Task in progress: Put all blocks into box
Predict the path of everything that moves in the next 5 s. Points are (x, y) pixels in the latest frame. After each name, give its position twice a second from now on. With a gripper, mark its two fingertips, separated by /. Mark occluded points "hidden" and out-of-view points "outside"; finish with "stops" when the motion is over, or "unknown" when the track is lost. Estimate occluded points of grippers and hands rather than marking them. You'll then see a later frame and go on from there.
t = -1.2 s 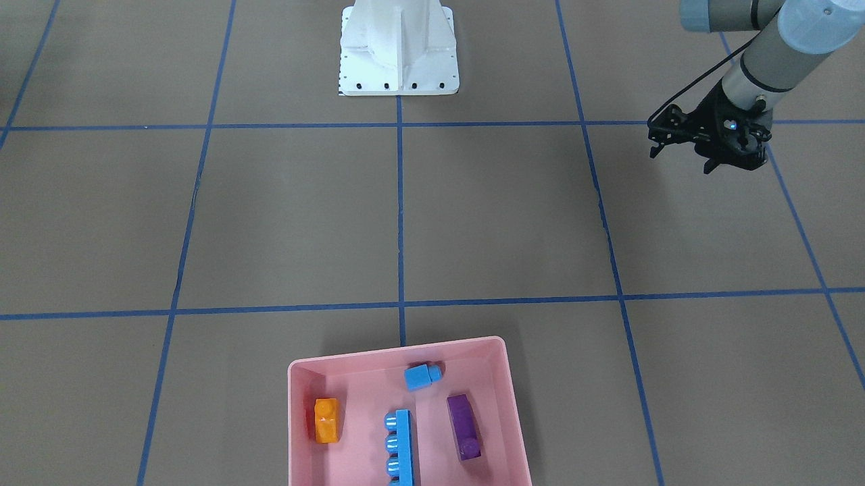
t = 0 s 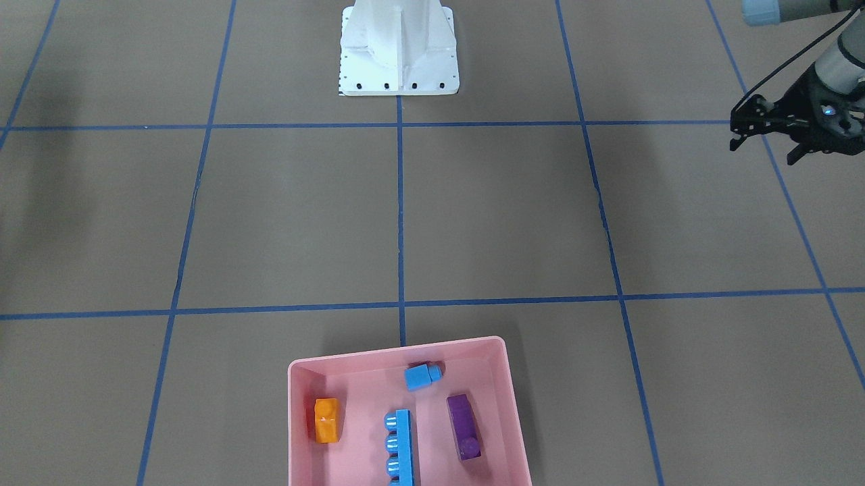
green block: hidden hidden (72, 263) (126, 291) (232, 345) (337, 398) (354, 397) (371, 395) (384, 394) stops
robot's left gripper: (788, 160)/(735, 148) outside/(834, 119) outside outside outside outside outside outside outside outside outside
robot's right gripper: outside outside (18, 243)/outside (150, 295)/(124, 298) (274, 357)/(248, 358) (350, 400)/(326, 400) (380, 397)/(356, 397) (393, 390)/(332, 391) (288, 361)/(221, 365) (122, 326)/(53, 335) outside

